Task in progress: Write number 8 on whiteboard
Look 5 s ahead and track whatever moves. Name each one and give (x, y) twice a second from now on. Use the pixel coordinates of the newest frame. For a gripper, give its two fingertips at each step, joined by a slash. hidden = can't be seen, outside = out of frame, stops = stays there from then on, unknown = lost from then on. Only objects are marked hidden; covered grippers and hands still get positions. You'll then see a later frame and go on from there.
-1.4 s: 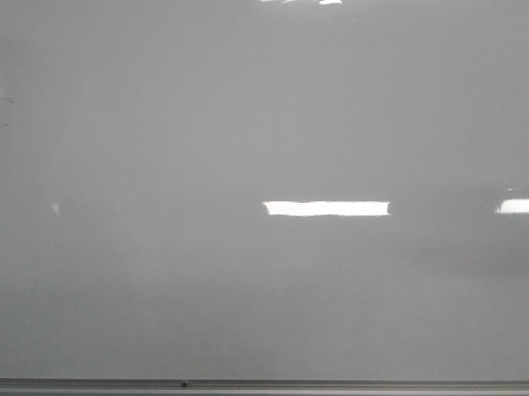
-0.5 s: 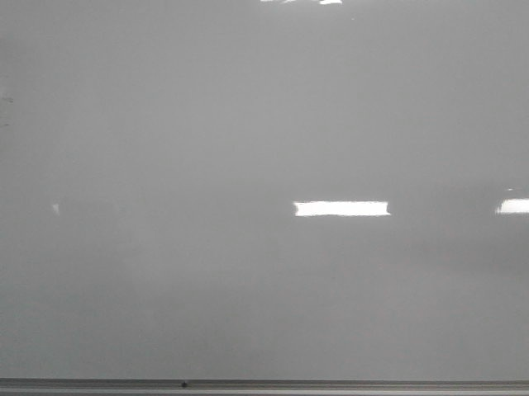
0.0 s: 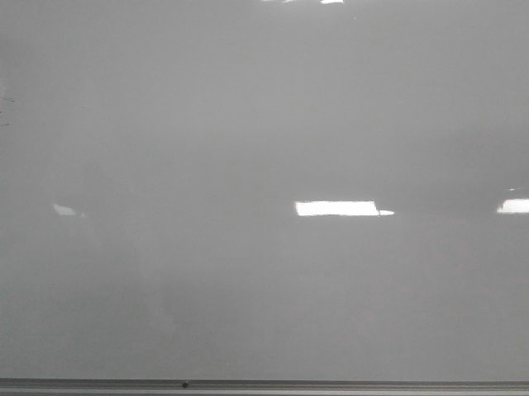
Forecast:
marker with taped red magnet: hidden hidden hidden hidden hidden hidden hidden hidden hidden (139, 66) (238, 67)
robot's left gripper: outside outside outside outside outside outside/(17, 161) outside/(7, 171) outside outside (116, 157)/(117, 164) (200, 173)/(200, 184)
robot's right gripper: outside outside outside outside outside outside outside outside outside outside (382, 45)/(380, 32)

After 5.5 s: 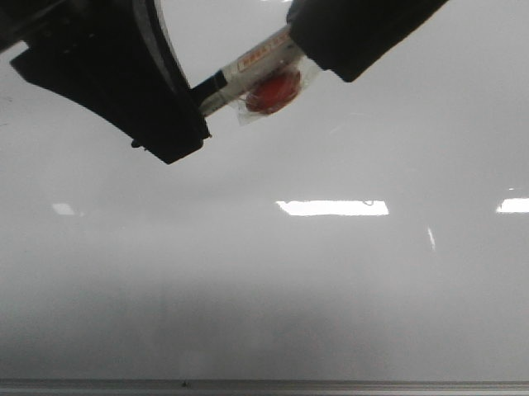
marker with taped red magnet: (266, 63) (362, 54) (457, 46) (445, 28) (404, 32) (375, 54) (367, 38) (359, 21) (357, 20) (366, 42) (366, 50)
robot's left gripper: (230, 172)/(230, 184) (230, 163)/(230, 195) (70, 13)/(86, 30) (64, 2)/(85, 15) (64, 2)/(85, 15) (64, 0)/(86, 14) outside/(89, 8) outside/(92, 4) (151, 6)/(166, 27) (338, 104)/(364, 153) (355, 119)/(368, 144)
robot's right gripper: (280, 49)/(291, 38) (282, 46)/(288, 41) outside outside (403, 14)/(421, 12) (434, 82)/(452, 79) (399, 70)/(416, 67) (376, 17)/(394, 15) (423, 19)/(430, 12) (397, 12)/(397, 6) (405, 19)/(403, 14)

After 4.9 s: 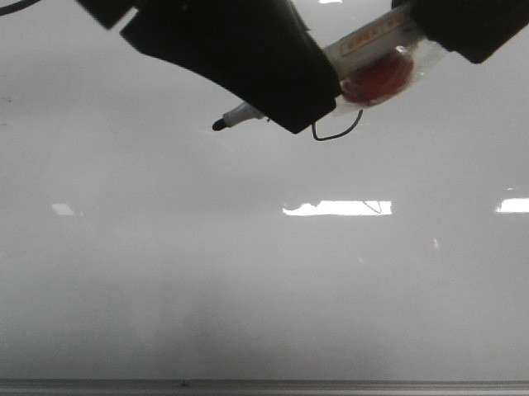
marker with taped red magnet: (374, 49) (329, 52) hidden hidden (1, 111) stops
robot's left gripper: (354, 116)/(370, 148) (345, 129)/(353, 146) (54, 27)/(65, 33) outside (3, 162)/(22, 163) outside/(7, 128) outside outside outside outside outside
robot's right gripper: (405, 19)/(403, 13) (429, 24)/(424, 11) outside outside outside outside outside stops

